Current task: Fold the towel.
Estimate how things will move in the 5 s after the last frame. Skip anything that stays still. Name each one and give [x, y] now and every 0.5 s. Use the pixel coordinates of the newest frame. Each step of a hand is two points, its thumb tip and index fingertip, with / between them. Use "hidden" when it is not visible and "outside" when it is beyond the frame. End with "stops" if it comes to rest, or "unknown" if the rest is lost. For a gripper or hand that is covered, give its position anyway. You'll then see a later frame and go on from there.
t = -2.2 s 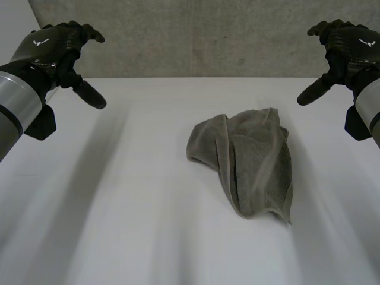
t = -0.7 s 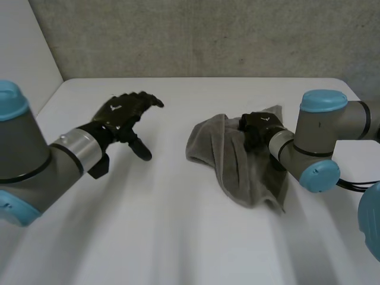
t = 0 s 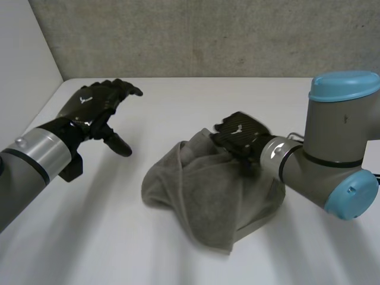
grey towel: [213, 188] [211, 189] [214, 170] [217, 150] [218, 158] [218, 184] [218, 196] [220, 198] [220, 201] [213, 204] [199, 99]
left hand: [129, 154]/[141, 94] [147, 182]/[177, 135] [149, 161]/[174, 125] [151, 140]/[171, 114] [159, 146]/[179, 121] [171, 171]/[192, 139] [171, 199]/[196, 167] [164, 224]/[192, 195] [162, 229]/[184, 208] [153, 213]/[164, 204] [119, 94]/[132, 94]
right hand: [244, 172]/[212, 138] [250, 191]/[224, 134] [241, 155]/[220, 113] [232, 119]/[216, 93] [237, 140]/[226, 108] [252, 199]/[244, 148] [265, 229]/[256, 170] [274, 236]/[261, 179] [273, 219]/[262, 175] [268, 201]/[254, 179] [274, 85]/[259, 74]

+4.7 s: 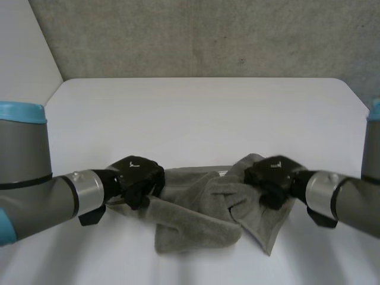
grey towel: [208, 204] [194, 30] [194, 73] [195, 115] [196, 150] [195, 150] [195, 150] [194, 149] [192, 152] [191, 158] [190, 159]
left hand: [145, 203]/[156, 195] [102, 21]/[116, 26] [108, 67]/[120, 67] [113, 114]/[124, 109] [117, 151]/[126, 142] [117, 152]/[126, 142] [116, 153]/[126, 143] [115, 154]/[124, 144] [113, 163]/[123, 152] [107, 179]/[120, 164] [101, 200]/[114, 178]
right hand: [265, 200]/[248, 180] [281, 8]/[267, 4] [283, 60]/[270, 40] [285, 113]/[272, 77] [287, 156]/[275, 109] [291, 165]/[280, 129] [294, 174]/[284, 148] [299, 171]/[292, 154] [308, 155]/[303, 145] [312, 155]/[308, 144] [311, 158]/[306, 148]

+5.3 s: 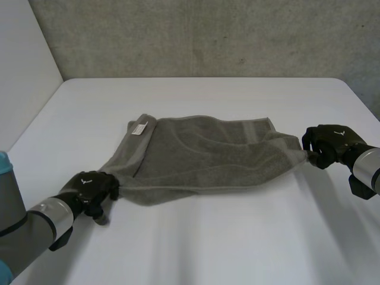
grey towel: [190, 159] [194, 155] [192, 158] [190, 160] [188, 163] [188, 163] [189, 160] [196, 149] [199, 151] [203, 92] [203, 88]
left hand: [103, 222]/[114, 198] [85, 205]/[94, 185] [84, 208]/[92, 187] [82, 212]/[90, 189] [80, 216]/[88, 191] [81, 216]/[89, 192] [82, 203]/[89, 192] [71, 152]/[76, 143] [74, 134]/[78, 125] [77, 129]/[82, 121] [89, 132]/[93, 125]
right hand: [311, 159]/[306, 149] [311, 160]/[306, 150] [310, 160]/[305, 150] [310, 161]/[305, 151] [309, 162]/[305, 151] [309, 162]/[305, 151] [309, 162]/[305, 151] [325, 136]/[319, 124] [325, 136]/[316, 126] [322, 141]/[311, 132] [306, 134]/[298, 124]

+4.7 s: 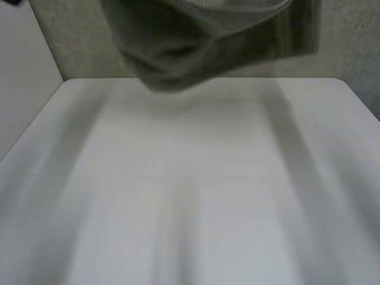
grey towel: [206, 28] [201, 128] [201, 151] [191, 152] [189, 154] [189, 155] [189, 155] [219, 158] [241, 160] [240, 162] [227, 163]
left hand: outside [89, 132]/[93, 125] [88, 125]/[92, 118] [79, 122]/[84, 114] [84, 133]/[89, 109] [76, 129]/[80, 93] [89, 159]/[94, 118] [87, 161]/[93, 119] stops
right hand: outside [306, 134]/[298, 124] [319, 129]/[311, 120] [300, 128]/[293, 119] [296, 143]/[278, 112] [300, 112]/[284, 61] [308, 182]/[293, 148] [345, 164]/[336, 145] [321, 140]/[312, 125] [257, 133]/[242, 112] [269, 167]/[253, 143]

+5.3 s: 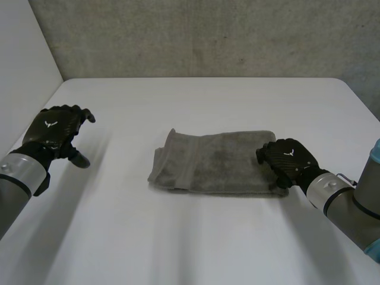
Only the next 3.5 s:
grey towel: [219, 163] [220, 164] [224, 163] [207, 167] [207, 170] [207, 170] [203, 170] [198, 170]
left hand: [88, 165]/[93, 122] [91, 166]/[98, 120] [94, 166]/[101, 121] [93, 144]/[98, 91] [158, 142]/[164, 89] [196, 174]/[198, 130] [182, 167]/[184, 123] [158, 150]/[161, 102]
right hand: [275, 187]/[260, 162] [287, 204]/[271, 172] [291, 176]/[281, 161] [195, 176]/[182, 159] [246, 179]/[230, 134] [252, 171]/[241, 121] [243, 156]/[232, 104] [235, 138]/[223, 83]

